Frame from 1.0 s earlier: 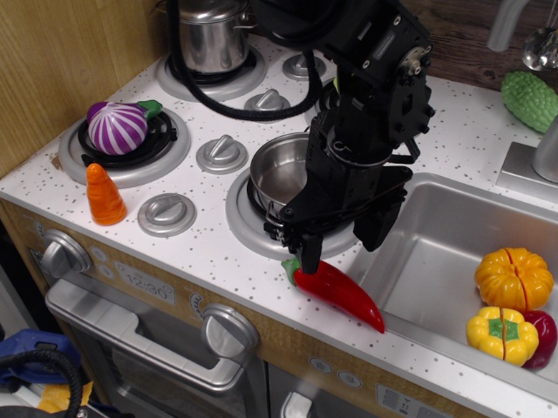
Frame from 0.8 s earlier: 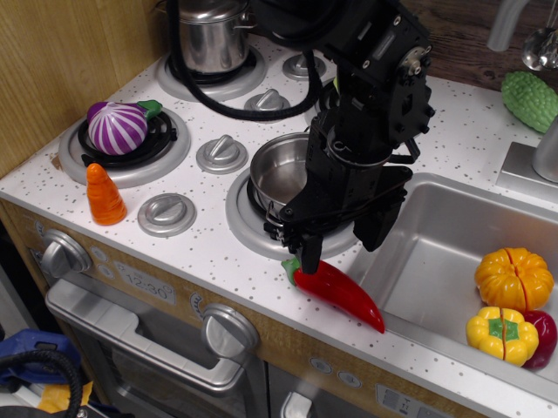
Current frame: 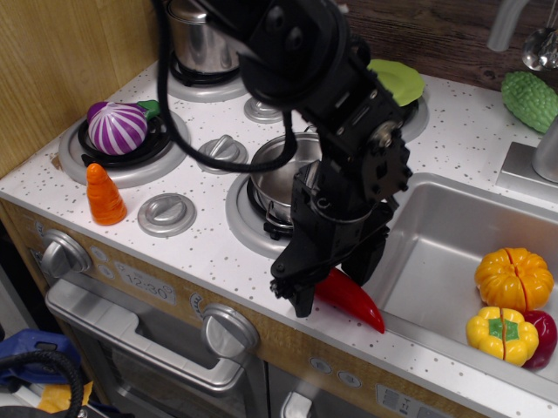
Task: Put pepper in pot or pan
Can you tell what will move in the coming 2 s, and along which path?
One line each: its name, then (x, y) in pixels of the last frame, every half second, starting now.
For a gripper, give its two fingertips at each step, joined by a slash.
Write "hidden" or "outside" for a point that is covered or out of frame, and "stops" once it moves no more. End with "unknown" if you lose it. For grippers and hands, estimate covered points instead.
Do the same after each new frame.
red chili pepper: (335, 291) (339, 285) (344, 273) (341, 177) (325, 151)
black gripper: (303, 314)/(357, 285) (312, 310)/(359, 281) (324, 293)/(364, 267) (318, 196)/(361, 176) (306, 168)/(347, 156)

